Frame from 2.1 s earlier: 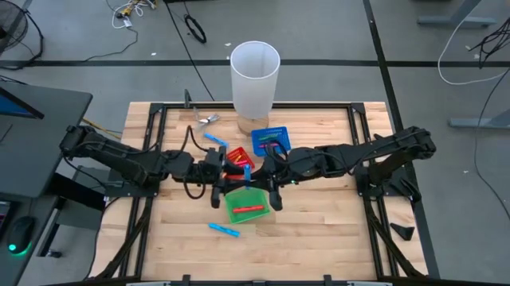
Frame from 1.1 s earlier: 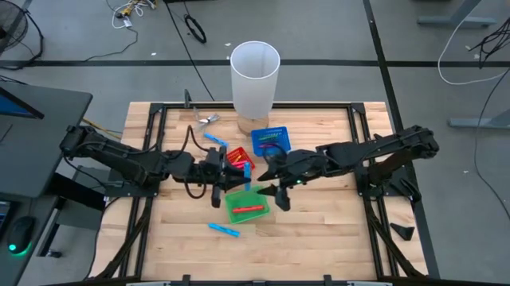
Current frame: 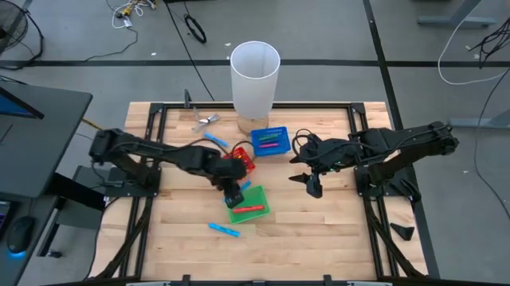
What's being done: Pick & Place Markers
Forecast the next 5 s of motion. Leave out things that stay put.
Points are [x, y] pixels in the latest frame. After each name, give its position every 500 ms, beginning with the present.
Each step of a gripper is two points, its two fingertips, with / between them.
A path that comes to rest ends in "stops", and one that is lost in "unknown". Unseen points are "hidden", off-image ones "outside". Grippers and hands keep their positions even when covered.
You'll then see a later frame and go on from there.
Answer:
blue marker: [237, 192] [240, 197] [244, 201] [245, 203] [246, 203] [246, 203] [246, 203] [246, 203] [246, 203] hidden hidden
robot's left gripper: [237, 191]/[238, 193] [242, 195]/[243, 197] [244, 198]/[245, 200] [244, 197]/[246, 204] [249, 199]/[251, 208] [264, 194]/[265, 203] [265, 195]/[266, 205] [269, 197]/[270, 207] [269, 199]/[270, 208] [268, 201]/[269, 211] [265, 211]/[266, 220]
robot's right gripper: [289, 178]/[291, 163] [290, 178]/[291, 163] [290, 178]/[291, 163] [290, 178]/[292, 163] [297, 174]/[298, 158] [311, 182]/[313, 170] [314, 193]/[312, 182] [315, 193]/[313, 182] [317, 186]/[314, 175] [318, 181]/[315, 170] [322, 169]/[324, 157]

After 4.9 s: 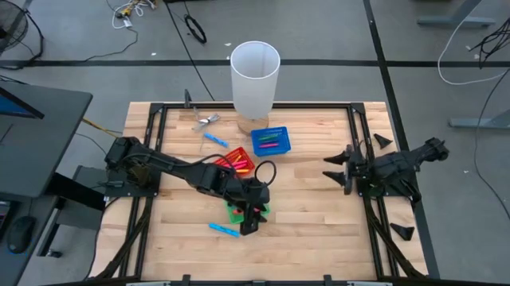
robot's left gripper: [265, 211]/[266, 220] [267, 210]/[267, 220] [266, 214]/[266, 222] [264, 211]/[265, 219] [221, 218]/[221, 227] [221, 219]/[219, 229] [225, 224]/[223, 233] [224, 224]/[222, 233] [222, 225]/[220, 234] [221, 231]/[220, 234] [216, 234]/[215, 237]

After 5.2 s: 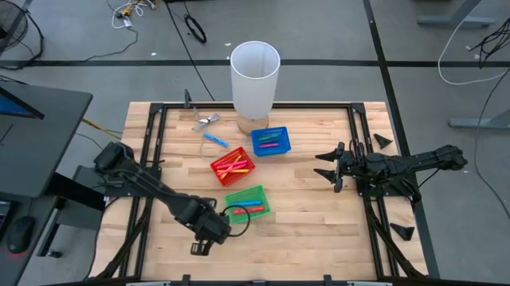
robot's left gripper: [210, 231]/[209, 234] [211, 226]/[211, 229] [231, 212]/[231, 214] [242, 202]/[243, 204] [243, 205]/[244, 207] [243, 203]/[247, 212] [248, 195]/[252, 205] [238, 185]/[233, 196] [208, 154]/[202, 163] [201, 144]/[196, 153] [210, 133]/[206, 142]

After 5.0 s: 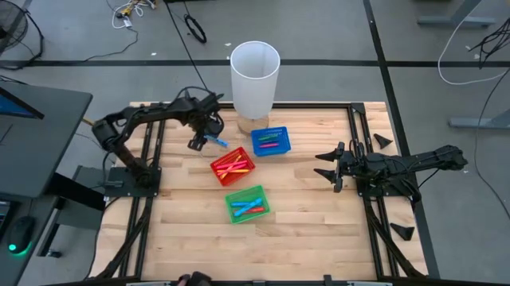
blue marker: [215, 140] [215, 140] [215, 140] [210, 138] [205, 139] [207, 153] hidden hidden hidden [247, 201] hidden
robot's left gripper: [210, 133]/[206, 142] [214, 132]/[210, 140] [214, 139]/[212, 144] [210, 140]/[210, 142] [197, 141]/[197, 143] [199, 151]/[200, 154] [212, 177]/[213, 180] [233, 194]/[234, 196] [238, 200]/[239, 202] [240, 201]/[241, 204] [239, 200]/[242, 209]

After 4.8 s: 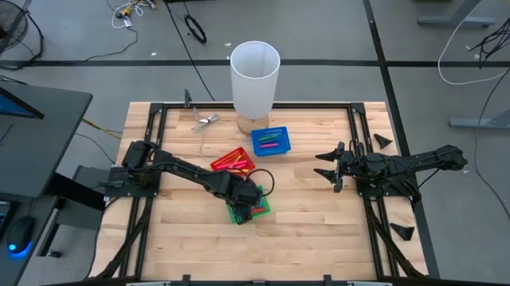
robot's left gripper: [240, 202]/[242, 206] [242, 199]/[245, 209] [231, 194]/[231, 205] [209, 177]/[210, 190] [204, 161]/[206, 173] [202, 155]/[204, 168] [199, 153]/[201, 166] stops

